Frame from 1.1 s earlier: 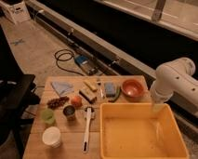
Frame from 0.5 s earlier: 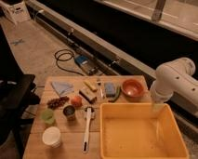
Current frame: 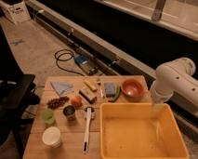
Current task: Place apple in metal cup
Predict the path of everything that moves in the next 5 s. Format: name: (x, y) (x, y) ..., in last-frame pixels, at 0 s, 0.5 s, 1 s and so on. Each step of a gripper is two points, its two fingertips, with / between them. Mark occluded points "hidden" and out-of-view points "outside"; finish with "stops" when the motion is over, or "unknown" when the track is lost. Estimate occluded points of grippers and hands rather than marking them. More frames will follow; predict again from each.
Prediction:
robot's right gripper: (154, 113)/(149, 95) (154, 113)/(149, 95) (154, 113)/(149, 95) (149, 105)/(143, 86) (136, 101)/(129, 82) (135, 100)/(126, 81) (116, 98)/(105, 81) (95, 102)/(84, 86) (96, 102)/(85, 86) (87, 99)/(75, 85) (81, 100)/(70, 87)

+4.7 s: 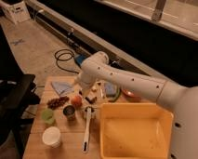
red apple: (76, 101) (76, 101) (76, 101) (76, 101) (76, 101) (77, 101) (76, 97) (73, 98) (71, 101) (68, 107) (68, 109)
robot's right gripper: (84, 99)/(73, 85) (79, 102)/(69, 89) (79, 102)/(69, 89) (80, 106)/(69, 94) (80, 109)/(70, 97) (78, 105)/(74, 100) (75, 98)/(74, 97) (72, 98)/(71, 96) (71, 102)/(70, 101) (70, 113)/(64, 104) (72, 117)/(62, 102)

